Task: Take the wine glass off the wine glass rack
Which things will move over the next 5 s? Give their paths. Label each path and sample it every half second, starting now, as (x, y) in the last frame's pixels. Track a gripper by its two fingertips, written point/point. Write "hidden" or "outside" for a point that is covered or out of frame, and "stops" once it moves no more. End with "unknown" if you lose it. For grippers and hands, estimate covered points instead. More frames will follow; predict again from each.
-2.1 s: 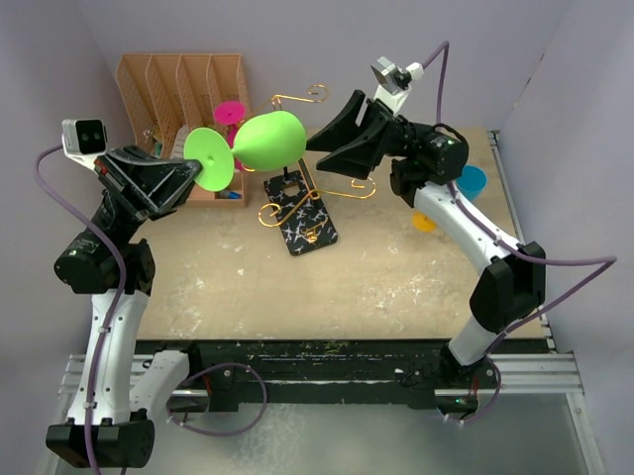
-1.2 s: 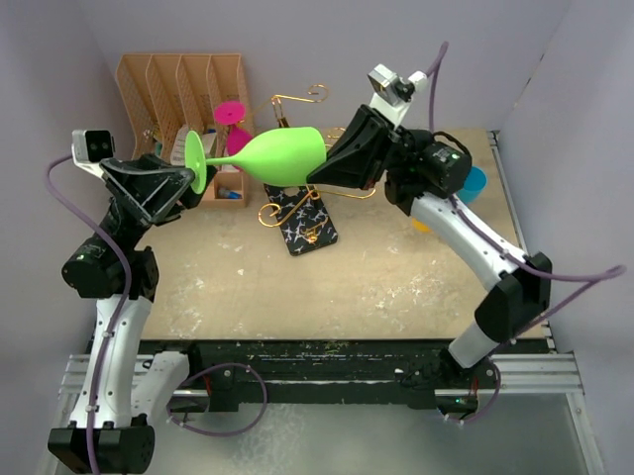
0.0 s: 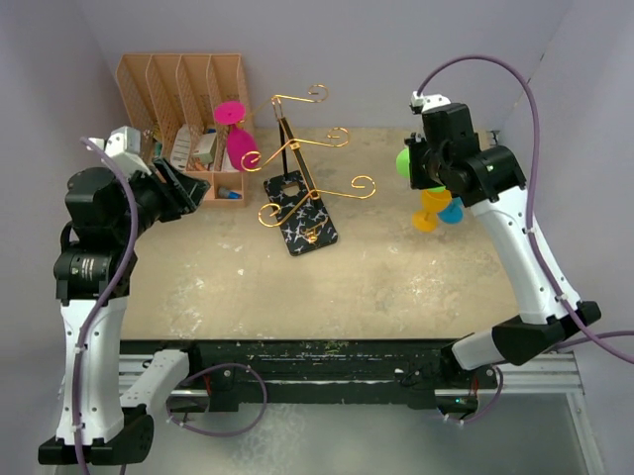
green wine glass: (422, 170) (408, 187) (401, 205) (397, 212) stops
robot's left gripper: (190, 187)/(207, 182) (186, 200)/(204, 197) (186, 215)/(205, 211) (184, 220)/(204, 215) (184, 217)/(206, 212) (190, 179)/(213, 168) (195, 147)/(203, 127) (210, 126)/(213, 110) (222, 115)/(223, 112) (222, 109)/(222, 109) (224, 101)/(224, 101)
robot's right gripper: (416, 175)/(416, 175) (394, 193)/(394, 193) (390, 207)/(390, 207) (386, 215)/(390, 214) (394, 199)/(403, 197) (422, 171)/(433, 170) (424, 177)/(433, 176) stops

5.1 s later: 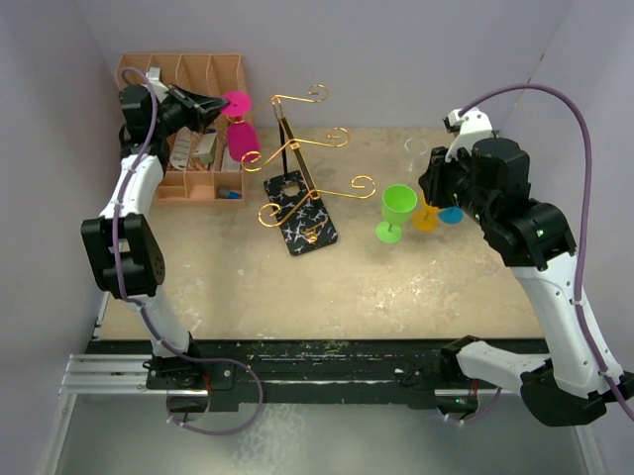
pink wine glass: (241, 131) (254, 115) (233, 90) (221, 69) (225, 89) (233, 134) (240, 180) (249, 202) (271, 202) (427, 165) (486, 170)
robot's left gripper: (228, 101)/(228, 101) (242, 86)/(242, 86) (230, 75)/(230, 75) (187, 23)/(187, 23) (199, 120)/(199, 120) (176, 207)/(176, 207) (178, 230)/(178, 230) (184, 223)/(184, 223) (202, 206)/(178, 231) (207, 194)/(207, 208) (187, 157)/(212, 156)
robot's right gripper: (422, 178)/(431, 177) (420, 180)/(429, 178) (415, 178)/(425, 175) (395, 177)/(405, 173) (355, 191)/(358, 172) (333, 180)/(324, 157) (322, 193)/(305, 164) (302, 215)/(282, 189) (300, 217)/(300, 217) (437, 104)/(437, 104) (461, 198)/(461, 198)

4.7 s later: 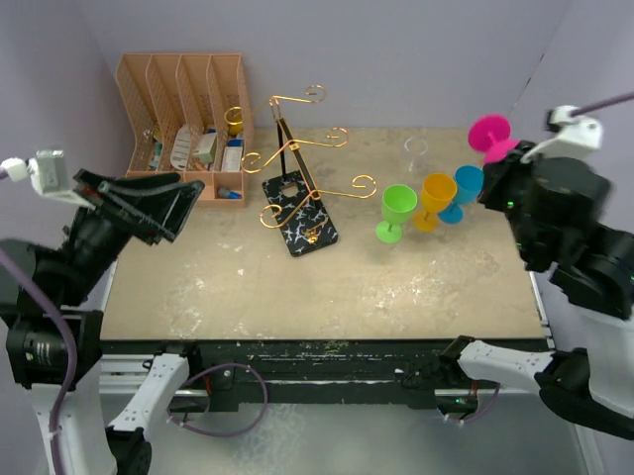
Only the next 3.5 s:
pink wine glass: (499, 148) (474, 188) (449, 227) (432, 233) (426, 231) (419, 232) stops
robot's left gripper: (179, 170)/(200, 177) (195, 164)/(221, 162) (210, 159)/(236, 160) (225, 163)/(253, 168) (222, 163)/(251, 168) (218, 176)/(248, 182) (198, 201)/(236, 210) (182, 224)/(221, 227)
robot's right gripper: (485, 162)/(485, 162) (445, 232)/(445, 232) (435, 233)/(435, 233) (418, 231)/(418, 231) (421, 222)/(425, 222) (431, 203)/(437, 203) (420, 192)/(457, 193) (424, 199)/(460, 203)

